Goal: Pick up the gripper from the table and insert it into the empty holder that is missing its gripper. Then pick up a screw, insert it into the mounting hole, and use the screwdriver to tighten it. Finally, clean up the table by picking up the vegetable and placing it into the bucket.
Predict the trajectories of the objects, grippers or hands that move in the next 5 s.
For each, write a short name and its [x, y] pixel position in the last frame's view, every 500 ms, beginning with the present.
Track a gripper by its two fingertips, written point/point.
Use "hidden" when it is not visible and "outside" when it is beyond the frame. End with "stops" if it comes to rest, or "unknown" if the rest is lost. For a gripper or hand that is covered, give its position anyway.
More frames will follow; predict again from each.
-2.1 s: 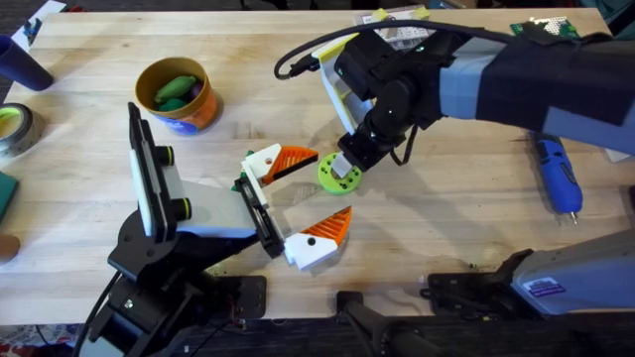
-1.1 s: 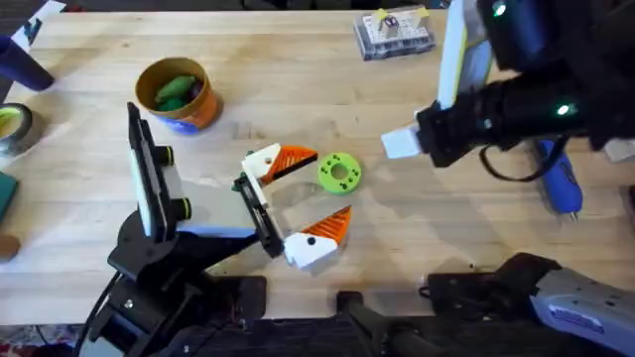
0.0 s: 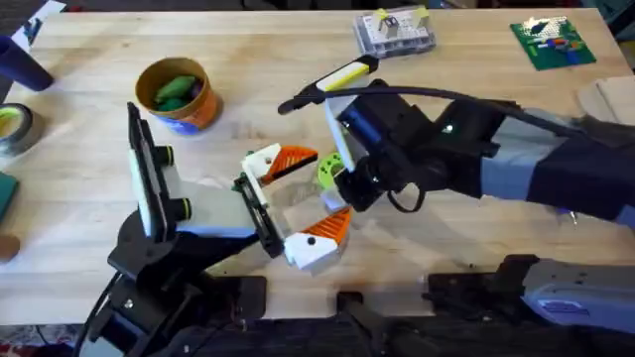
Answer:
green ring-shaped screw holder: [339, 173] [339, 173] [339, 172] [338, 170] [353, 165] [364, 161] stops
small black screw: hidden hidden hidden hidden hidden [348, 103] [308, 126] [278, 148] [274, 155] [270, 159] [269, 160]
robot's right gripper: [332, 194]/[343, 186] [339, 193]/[350, 184] [339, 192]/[349, 184] [344, 184]/[345, 183] [363, 172]/[363, 172] [364, 120]/[364, 120] [296, 120]/[296, 120] [278, 141]/[278, 141] [274, 147]/[274, 147] [271, 149]/[271, 149] [267, 151]/[267, 151]

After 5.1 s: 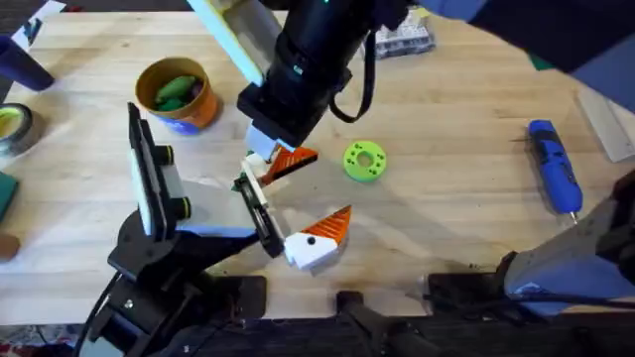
robot's right gripper: [268, 150]/[268, 150] [266, 154]/[266, 154] [267, 160]/[267, 160] [271, 161]/[271, 161] [275, 164]/[275, 164] [272, 158]/[272, 158] [266, 154]/[266, 154] [266, 154]/[266, 154] [273, 159]/[273, 159] [269, 154]/[269, 154] [270, 155]/[270, 155]

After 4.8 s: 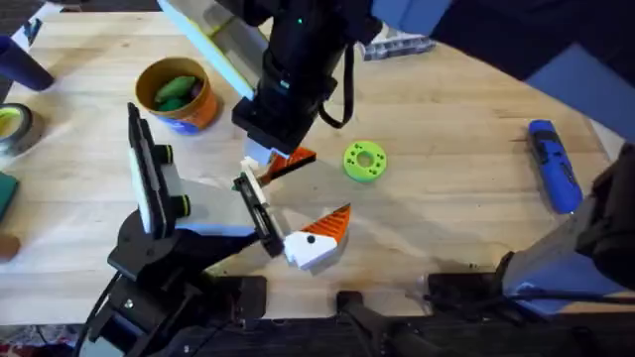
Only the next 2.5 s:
robot's right gripper: [268, 153]/[268, 153] [272, 159]/[272, 159] [268, 157]/[268, 157] [271, 159]/[271, 159] [276, 163]/[276, 163] [269, 172]/[283, 152]

